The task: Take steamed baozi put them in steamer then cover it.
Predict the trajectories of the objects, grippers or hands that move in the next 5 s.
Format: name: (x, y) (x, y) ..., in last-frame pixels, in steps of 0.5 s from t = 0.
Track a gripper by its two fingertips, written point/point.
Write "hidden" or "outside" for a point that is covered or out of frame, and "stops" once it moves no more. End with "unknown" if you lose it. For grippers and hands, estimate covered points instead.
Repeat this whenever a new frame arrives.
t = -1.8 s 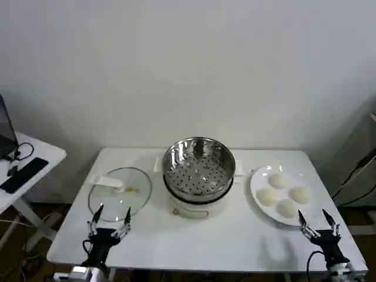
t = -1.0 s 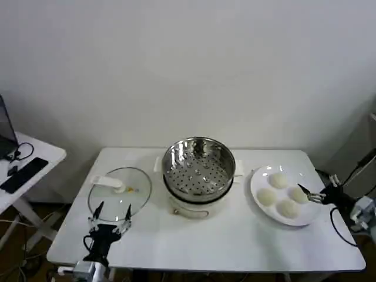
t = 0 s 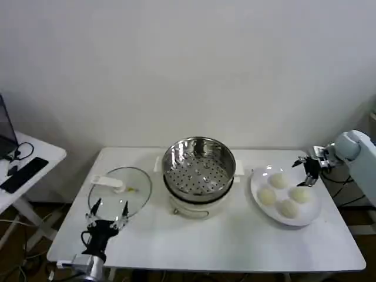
white baozi: (278, 180) (278, 180) (278, 180) (279, 180) (279, 180) (278, 176) (271, 157) (243, 137) (213, 140) (198, 152) (199, 158)
left gripper: (100, 198)/(128, 200) (99, 199)/(126, 202) (98, 201)/(124, 203) (97, 202)/(123, 204) (96, 203)/(122, 205) (95, 204)/(122, 205) (94, 204)/(121, 206) (92, 205)/(119, 207) (91, 207)/(118, 209) stops
right gripper: (296, 186)/(292, 167) (289, 187)/(284, 169) (282, 188)/(278, 171) (281, 189)/(277, 172) (280, 188)/(277, 172) (280, 184)/(277, 169) (274, 165)/(268, 151) (247, 142)/(238, 130) (219, 142)/(205, 133) (205, 154)/(190, 147) (207, 158)/(191, 151)

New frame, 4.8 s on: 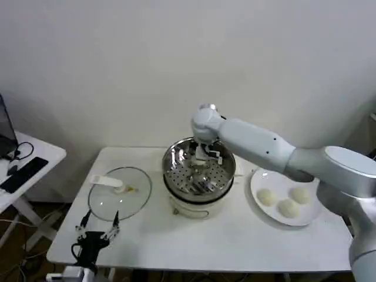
white baozi: (267, 197) (267, 197) (267, 197) (267, 197) (267, 197) (267, 197) (267, 197) (266, 196) (265, 196) (265, 188) (260, 160)
right gripper: (206, 159)/(191, 153) (209, 157)/(192, 148) (213, 154)/(193, 144) (236, 150)/(216, 139) (267, 172)/(255, 153) (286, 201)/(278, 181) (276, 204)/(269, 185) (270, 205)/(265, 187) (266, 204)/(263, 187) (266, 196)/(264, 180) (259, 168)/(258, 153)

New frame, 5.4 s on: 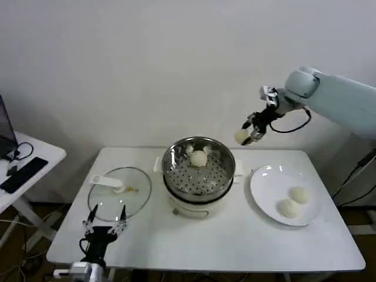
white baozi: (243, 136) (204, 146) (186, 165) (183, 169) (182, 173) stops
left gripper: (98, 204)/(125, 204) (93, 205)/(121, 205) (91, 207)/(119, 207) (90, 207)/(117, 206) (89, 207)/(117, 207) (91, 207)/(119, 206) (92, 207)/(119, 207) (90, 208)/(118, 209) (88, 212)/(116, 211) stops
right gripper: (241, 145)/(242, 129) (204, 155)/(203, 139) (186, 173)/(184, 157) (182, 178)/(180, 162) (183, 182)/(177, 163) (188, 175)/(184, 155) (235, 166)/(228, 147) (281, 188)/(272, 167) (296, 211)/(287, 190) (297, 217)/(289, 197) (295, 217)/(287, 198)

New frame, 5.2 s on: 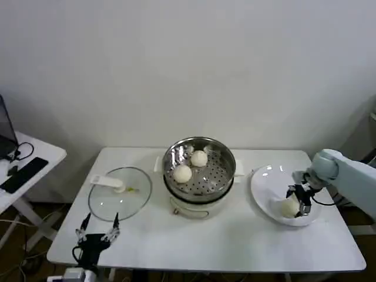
white baozi: (290, 207) (290, 208) (288, 205) (282, 188) (258, 157) (228, 154) (207, 173) (200, 186) stops
right gripper: (294, 217)/(286, 198) (293, 217)/(286, 199) (291, 214)/(285, 196) (286, 196)/(278, 179) (266, 162)/(251, 148) (238, 157)/(218, 147) (217, 176)/(197, 165) (210, 189)/(189, 177) (210, 190)/(188, 179) (211, 190)/(187, 178) (212, 183)/(187, 172)

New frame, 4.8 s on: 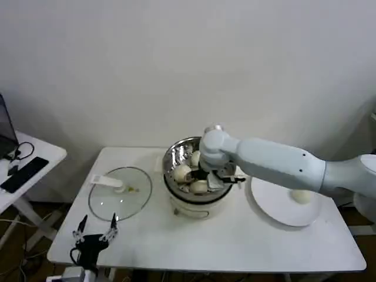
white baozi: (300, 194) (300, 194) (300, 194) (300, 194) (300, 194) (300, 194) (300, 194) (300, 194) (297, 183) (276, 151) (243, 141)
left gripper: (87, 214)/(115, 213) (88, 215)/(115, 213) (90, 211)/(118, 210) (89, 210)/(117, 209) (86, 213)/(114, 212) (86, 214)/(114, 213) (85, 215)/(114, 214) (86, 216)/(114, 214) (87, 215)/(115, 214) (92, 208)/(120, 207) (94, 203)/(121, 201)
right gripper: (211, 189)/(186, 176) (214, 176)/(189, 166) (250, 165)/(231, 148) (288, 182)/(277, 162) (305, 196)/(298, 177) (308, 202)/(301, 183) (305, 204)/(299, 185) (302, 202)/(298, 186) (298, 192)/(296, 176) (276, 160)/(276, 144) (243, 150)/(244, 134)

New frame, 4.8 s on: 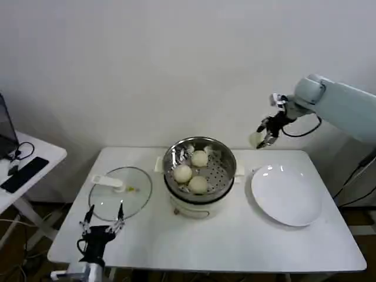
white baozi: (257, 139) (223, 145) (211, 160) (212, 164) (214, 167) (216, 170) stops
left gripper: (94, 204)/(122, 203) (93, 200)/(120, 198) (90, 197)/(117, 196) (90, 197)/(118, 196) (91, 197)/(118, 196) (92, 197)/(119, 196) (92, 196)/(120, 195) (93, 195)/(120, 194) (92, 194)/(120, 193) (93, 196)/(121, 195) (96, 196)/(124, 197)
right gripper: (256, 148)/(257, 132) (224, 153)/(223, 137) (212, 169)/(210, 152) (214, 173)/(211, 155) (217, 176)/(213, 158) (219, 180)/(214, 161) (220, 166)/(212, 148) (223, 157)/(213, 139) (228, 159)/(225, 138) (235, 161)/(246, 143) (253, 168)/(273, 156)

